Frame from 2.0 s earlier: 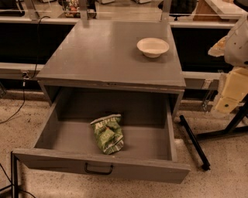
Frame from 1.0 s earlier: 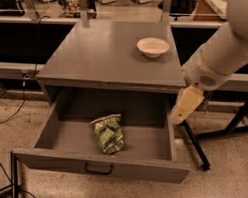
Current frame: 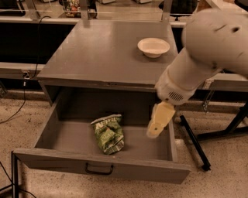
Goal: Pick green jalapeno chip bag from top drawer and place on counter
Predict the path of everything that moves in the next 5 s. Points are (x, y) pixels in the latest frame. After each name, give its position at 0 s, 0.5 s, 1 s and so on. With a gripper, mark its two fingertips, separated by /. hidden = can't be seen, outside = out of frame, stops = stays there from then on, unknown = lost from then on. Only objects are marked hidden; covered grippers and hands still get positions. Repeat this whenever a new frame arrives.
green jalapeno chip bag: (108, 133) (108, 133) (108, 133) (108, 133) (108, 133) (108, 133) (108, 133) (107, 134) (107, 133) (100, 126) (89, 114)
robot gripper: (151, 135)/(154, 111) (131, 156)/(134, 132) (119, 156)/(122, 134) (114, 148)/(118, 129) (118, 146)/(119, 129) (117, 149)/(118, 132) (115, 150)/(117, 133) (114, 143)/(115, 135) (114, 138)/(115, 135) (104, 122)/(105, 119) (92, 102)/(92, 99)

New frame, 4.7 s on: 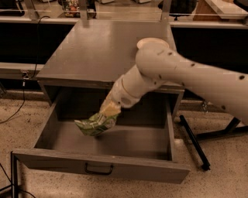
green jalapeno chip bag: (97, 124) (85, 109) (79, 94) (75, 80) (71, 65) (77, 56) (83, 47) (82, 47) (82, 41) (82, 38) (81, 40)
robot gripper: (99, 115)/(100, 112) (89, 95)/(88, 92) (82, 77)/(81, 74) (78, 60)/(77, 57) (74, 42)/(72, 39) (79, 35)/(77, 33) (83, 29)/(82, 26) (85, 30)/(84, 27) (83, 25)/(82, 22) (83, 22)/(82, 20) (82, 23)/(81, 20)

